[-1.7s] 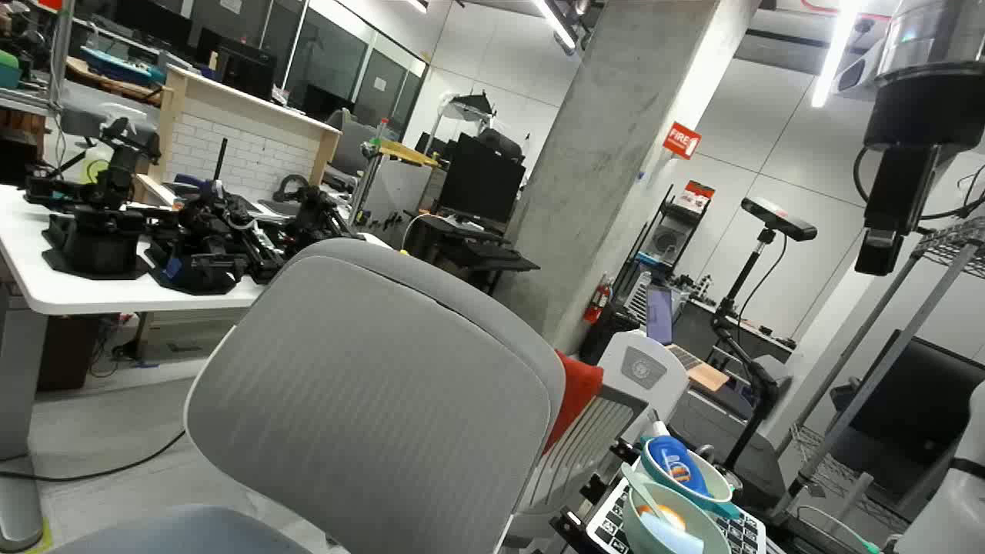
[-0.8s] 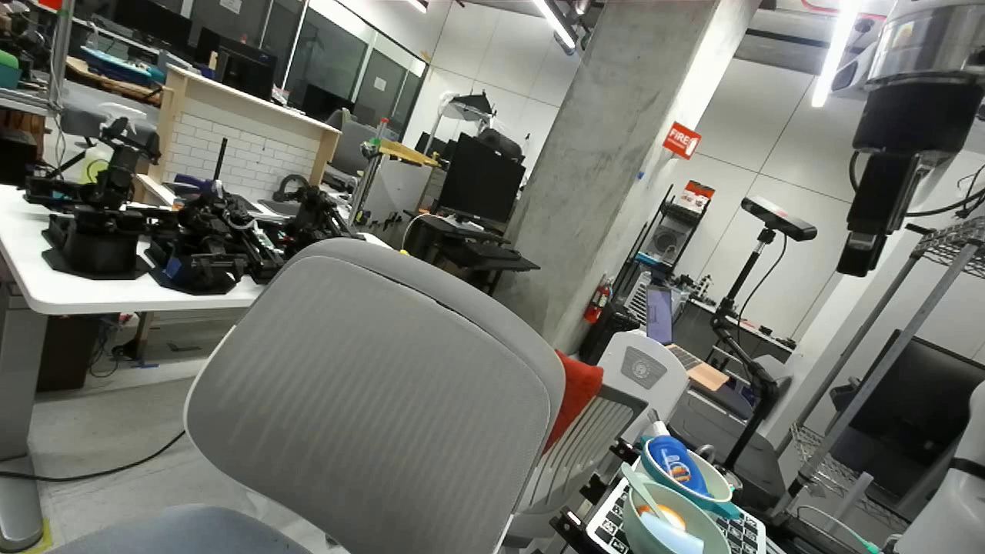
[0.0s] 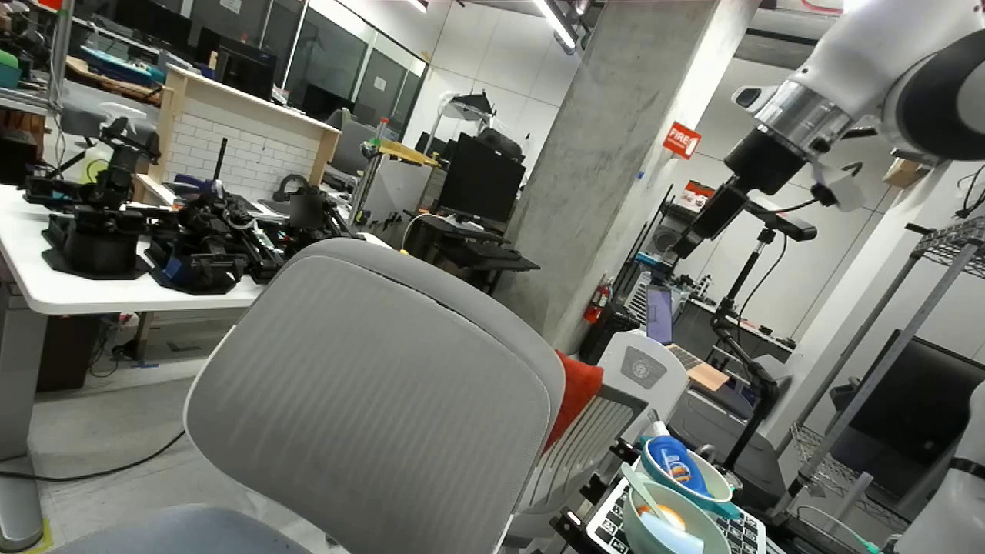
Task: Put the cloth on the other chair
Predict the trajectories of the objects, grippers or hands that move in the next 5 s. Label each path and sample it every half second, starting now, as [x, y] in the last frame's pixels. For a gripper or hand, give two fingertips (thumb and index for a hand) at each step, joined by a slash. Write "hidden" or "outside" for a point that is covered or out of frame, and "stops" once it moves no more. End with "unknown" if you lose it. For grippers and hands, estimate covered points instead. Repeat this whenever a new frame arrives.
red cloth: [563, 397] [563, 397] [563, 397] [563, 397] [563, 397] [563, 397] [563, 393] [561, 388] [560, 382] [550, 329] [541, 245]
human hand: outside outside [939, 451]/[914, 468] [946, 455]/[924, 471] [954, 455]/[934, 470] [948, 453]/[928, 469] [950, 447]/[930, 463] [957, 438]/[939, 453] [964, 429]/[947, 443] [967, 417]/[953, 432] [962, 413]/[943, 427]
gripper: [687, 238]/[679, 252] [637, 272]/[635, 291] [598, 307]/[598, 330] [571, 338]/[570, 362] [577, 350]/[576, 377] [587, 347]/[585, 375] [586, 349]/[583, 375] [580, 365]/[579, 377] [574, 361]/[574, 366] [572, 301]/[572, 304] [586, 201]/[586, 203]

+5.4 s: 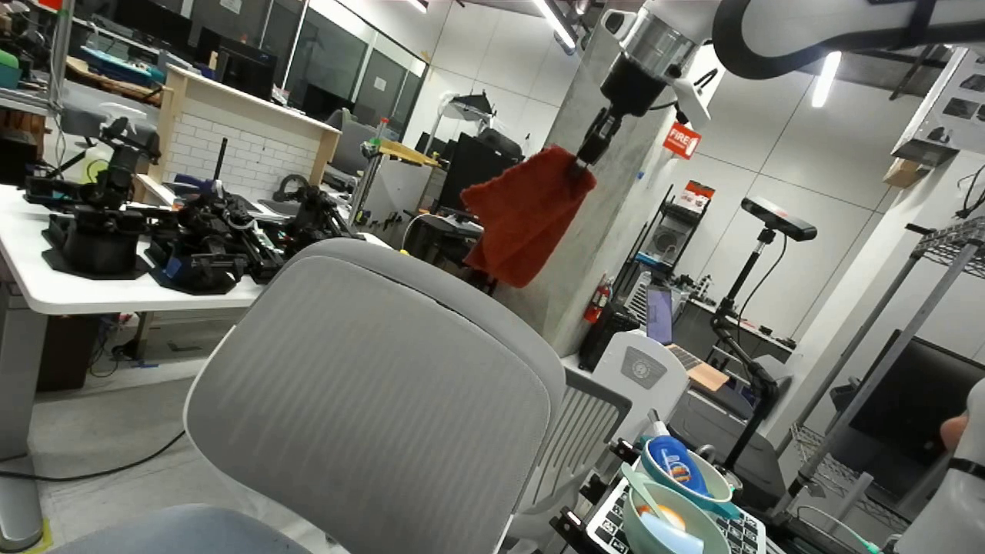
red cloth: [526, 214] [501, 200] [498, 213] [532, 190] [549, 199] [554, 231] [550, 257] [524, 264] [497, 272] [476, 286] [459, 310]
gripper: [572, 174]/[571, 176] [551, 147]/[550, 149] [551, 161]/[550, 164] [583, 145]/[582, 148] [643, 102]/[642, 104] [632, 156]/[631, 158] [603, 219]/[602, 223] [589, 238]/[588, 241] [557, 239]/[556, 242] [513, 233]/[511, 236] [504, 245]/[502, 248]

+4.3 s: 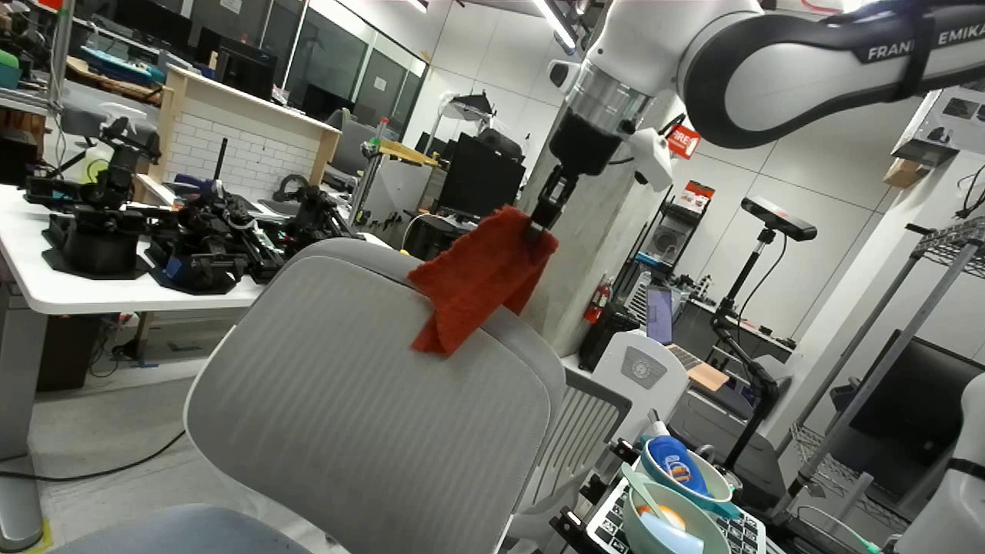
red cloth: [483, 275] [467, 299] [450, 323] [437, 342] stops
gripper: [530, 234]/[529, 237] [504, 241]/[502, 243] [509, 247]/[506, 250] [522, 228]/[506, 240] [531, 222]/[506, 236] [537, 251]/[511, 261] [529, 258]/[502, 267] [509, 281]/[481, 290] [494, 290]/[465, 300] [479, 286]/[458, 293] [469, 286]/[461, 289]

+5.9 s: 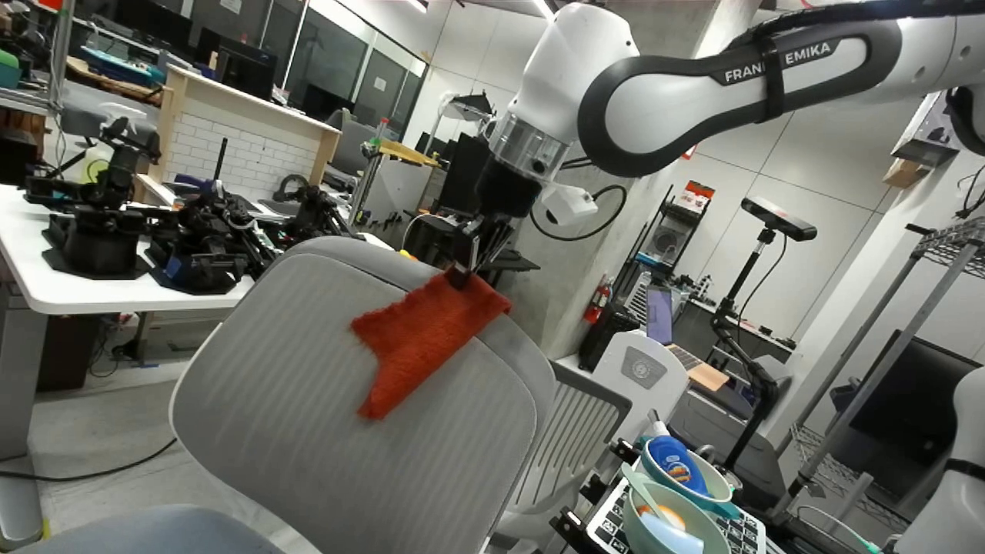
red cloth: [428, 336] [458, 265] [491, 236] [523, 236] [555, 241] [584, 248] [581, 287] [579, 302] [577, 281] [565, 280] [550, 283]
grey padded office chair: [351, 425] [334, 425] stops
human hand: outside outside outside outside outside [967, 409]/[949, 421] [963, 412]/[942, 427] [958, 405]/[929, 422] [968, 393]/[924, 407] [968, 396]/[925, 415] [965, 401]/[927, 427]
gripper: [461, 281]/[457, 283] [483, 210]/[478, 211] [517, 173]/[513, 174] [601, 118]/[599, 117] [618, 128]/[616, 127] [606, 184]/[604, 185] [595, 227]/[594, 228] [590, 245]/[590, 247] [592, 227]/[592, 229] [591, 214]/[591, 216] [566, 227]/[566, 229]

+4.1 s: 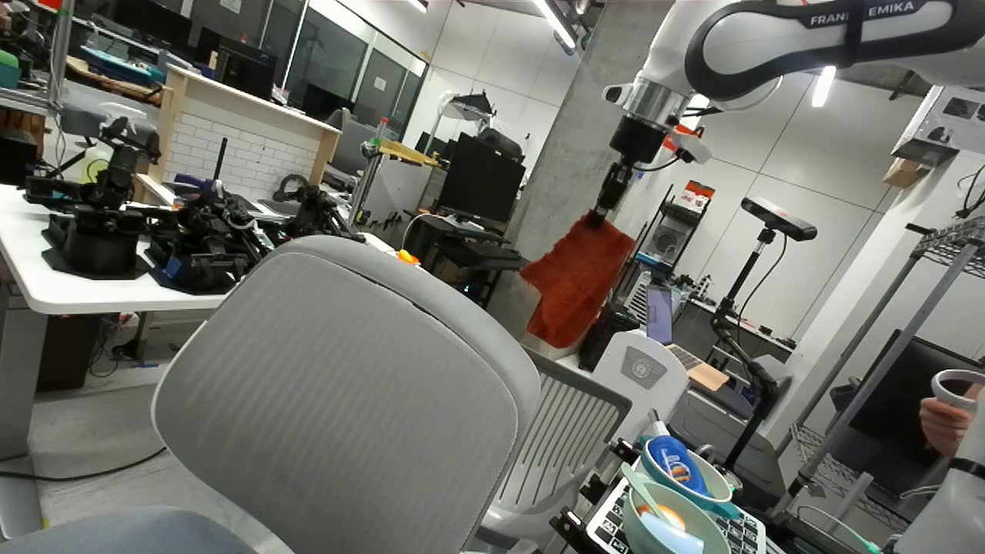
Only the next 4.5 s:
red cloth: [577, 279] [563, 281] [549, 283] [536, 285] [529, 272] [522, 264] [519, 271] [518, 290] [517, 313] [516, 336]
human hand: [970, 391]/[923, 405] [967, 396]/[925, 417] [965, 402]/[927, 429] [962, 406]/[927, 438] [962, 411]/[929, 440] [962, 416]/[930, 441] [958, 424]/[928, 445] stops
gripper: [593, 223]/[593, 225] [589, 214]/[589, 216] [563, 229]/[563, 231] [551, 235]/[552, 238] [547, 219]/[547, 222] [541, 209]/[541, 211] [537, 216]/[537, 219] [531, 245]/[531, 248] [528, 272]/[528, 275] [525, 290]/[525, 293]

